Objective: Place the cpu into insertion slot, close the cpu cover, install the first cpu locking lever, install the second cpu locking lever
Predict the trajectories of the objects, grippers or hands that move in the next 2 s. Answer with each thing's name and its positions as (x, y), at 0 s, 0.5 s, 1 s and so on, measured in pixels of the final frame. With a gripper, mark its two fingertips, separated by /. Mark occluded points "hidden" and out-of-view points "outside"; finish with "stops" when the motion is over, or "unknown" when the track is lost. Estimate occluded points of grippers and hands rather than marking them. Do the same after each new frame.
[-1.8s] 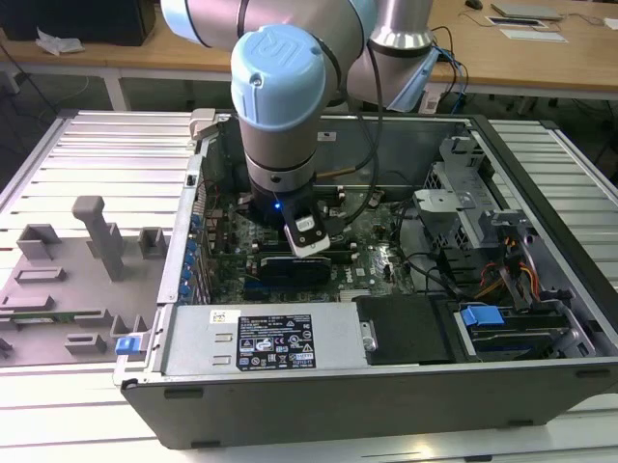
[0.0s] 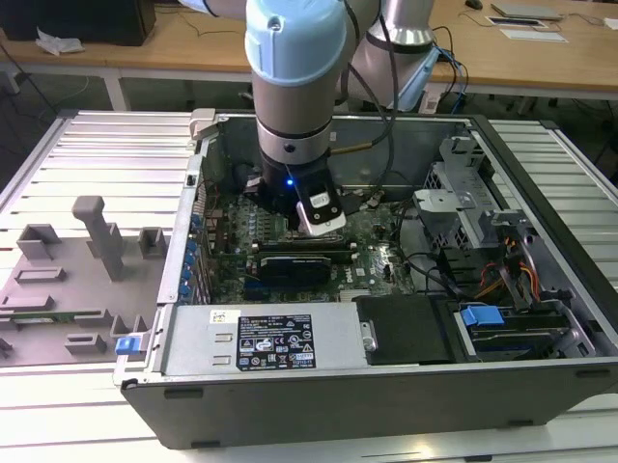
gripper: (295, 226)/(294, 226) (307, 226)/(307, 226) (309, 221)/(309, 221) (310, 214)/(309, 214) (310, 213)/(310, 213)

